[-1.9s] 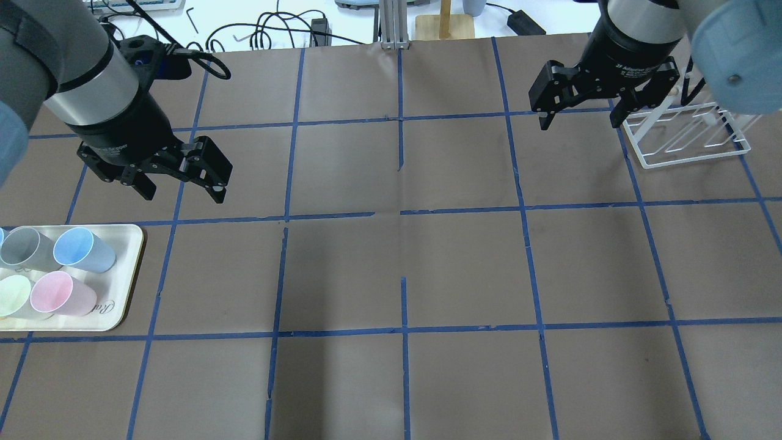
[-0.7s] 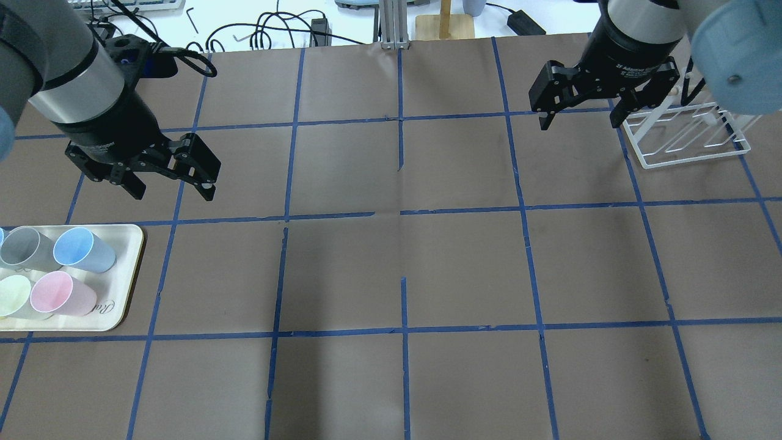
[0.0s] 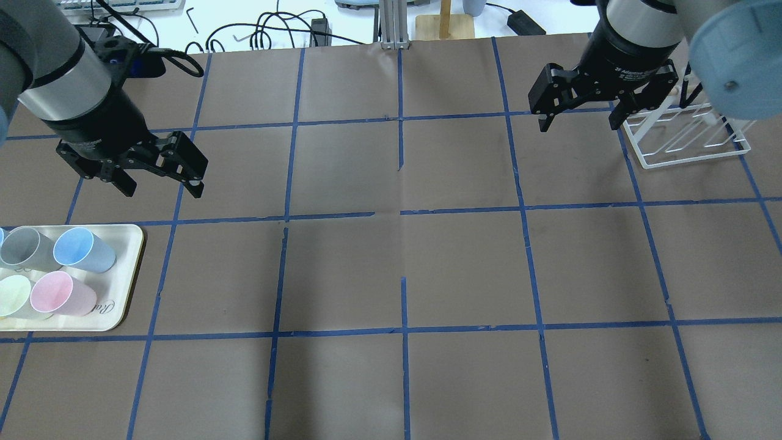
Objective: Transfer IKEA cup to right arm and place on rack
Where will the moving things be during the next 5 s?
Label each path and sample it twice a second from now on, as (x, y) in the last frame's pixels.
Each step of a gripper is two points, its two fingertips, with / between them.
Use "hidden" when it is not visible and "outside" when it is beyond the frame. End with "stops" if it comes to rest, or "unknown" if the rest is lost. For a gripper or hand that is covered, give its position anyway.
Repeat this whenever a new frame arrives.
light blue plastic cup: (84, 251) (84, 251) (84, 251) (84, 251) (84, 251) (84, 251) (84, 251) (86, 252) (101, 247) (143, 223) (185, 198)
robot's left gripper: (135, 191)/(197, 192) (86, 189)/(143, 192) (37, 190)/(84, 201) (27, 200)/(68, 213) (36, 211)/(64, 223) (44, 223)/(69, 234) (50, 233)/(74, 243) (61, 241)/(80, 249) (72, 248)/(73, 248) (68, 217)/(69, 218) (135, 191)/(136, 191)

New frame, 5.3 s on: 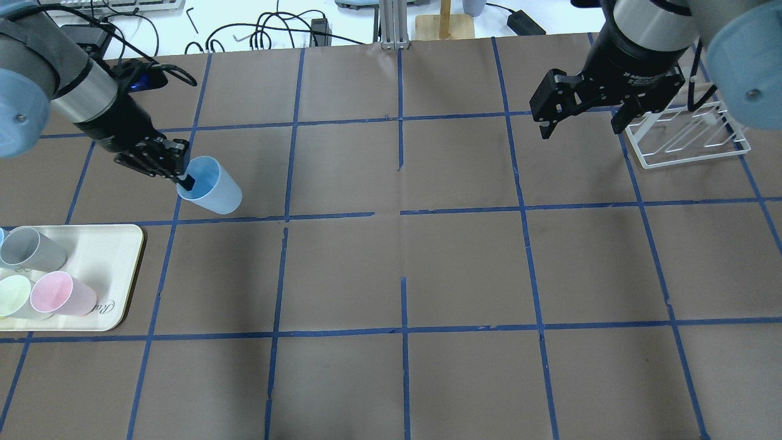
light blue plastic cup: (209, 185) (292, 186) (358, 155) (393, 95) (402, 84) (407, 78) (414, 79) (422, 80) stops
robot's left gripper: (191, 186)/(192, 186) (272, 193)/(273, 193) (338, 167)/(339, 166) (382, 116)/(382, 114) (389, 107)/(389, 106) (400, 107)/(400, 105) (412, 112)/(412, 110) stops
robot's right gripper: (547, 132)/(613, 128) (535, 140)/(593, 132) (530, 123)/(574, 108) (499, 93)/(532, 85) (522, 54)/(553, 82) (474, 45)/(514, 99) (464, 40)/(506, 96) (463, 49)/(505, 75) (466, 57)/(497, 43) (442, 67)/(467, 32) (427, 83)/(450, 45)

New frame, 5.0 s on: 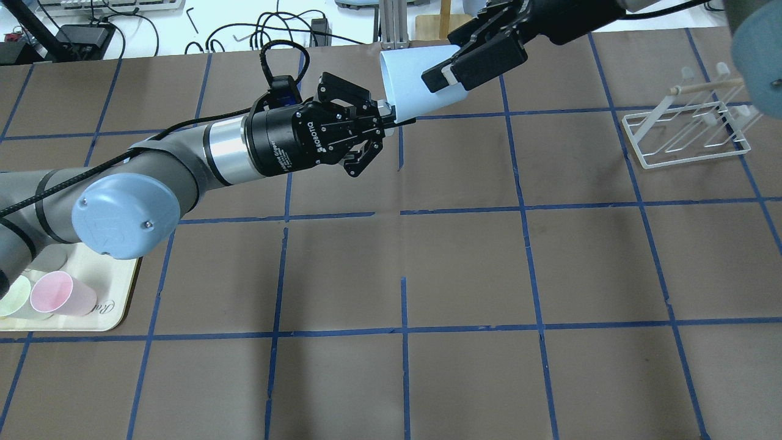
light blue plastic cup: (424, 81) (429, 81) (429, 81) (431, 82) (429, 84) (422, 86) (417, 86) (433, 87) (456, 88) (479, 90) (592, 115)
robot's left gripper: (417, 112)/(416, 110) (421, 114)/(420, 112) (421, 113)/(421, 111) (421, 112)/(421, 110) (421, 111)/(421, 109) (422, 110)/(421, 108) (424, 122)/(419, 97) (420, 129)/(413, 89) (388, 146)/(382, 95) (326, 174)/(333, 121) (244, 194)/(281, 156)
robot's right gripper: (427, 83)/(450, 45) (430, 85)/(448, 39) (431, 104)/(447, 57) (432, 111)/(446, 66) (437, 122)/(450, 86) (438, 123)/(450, 90) (437, 121)/(448, 89) (438, 121)/(449, 90) (444, 126)/(455, 94) (482, 125)/(494, 94) (622, 129)/(636, 100)

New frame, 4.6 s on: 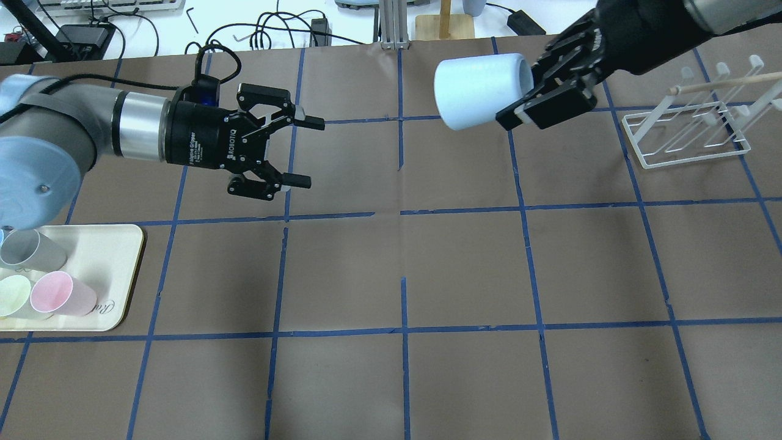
light blue plastic cup: (483, 90) (610, 119) (702, 132) (739, 126) (754, 122) (756, 109) (757, 102) (752, 104) (744, 112) (735, 123) (731, 128)
robot's left gripper: (315, 178)/(326, 126) (233, 196)/(273, 161) (165, 191)/(223, 180) (162, 188)/(225, 187) (164, 192)/(227, 190) (162, 194)/(225, 194) stops
robot's right gripper: (500, 122)/(513, 92) (640, 135)/(653, 105) (741, 147)/(747, 116) (777, 132)/(781, 101) outside outside outside outside (777, 110)/(778, 82) (778, 104)/outside (753, 102)/(778, 58)

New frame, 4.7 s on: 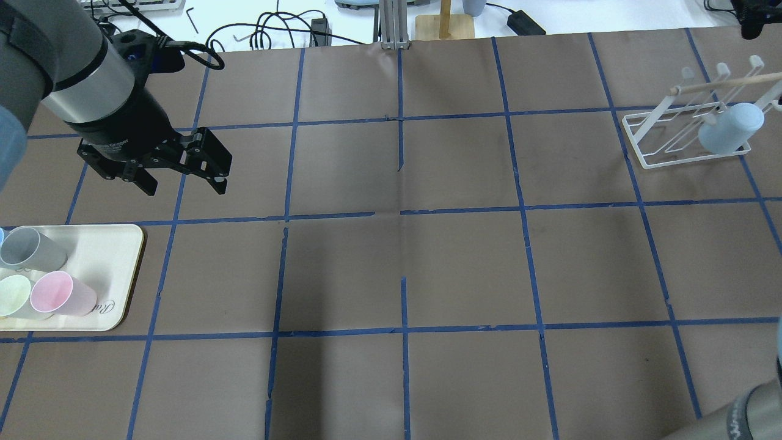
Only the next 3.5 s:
robot's right gripper: outside (701, 106)/(741, 64) (594, 137)/(661, 114) (560, 102)/(630, 100) (545, 91)/(613, 91) (545, 100)/(612, 99) (549, 99)/(616, 98) (553, 96)/(619, 96)

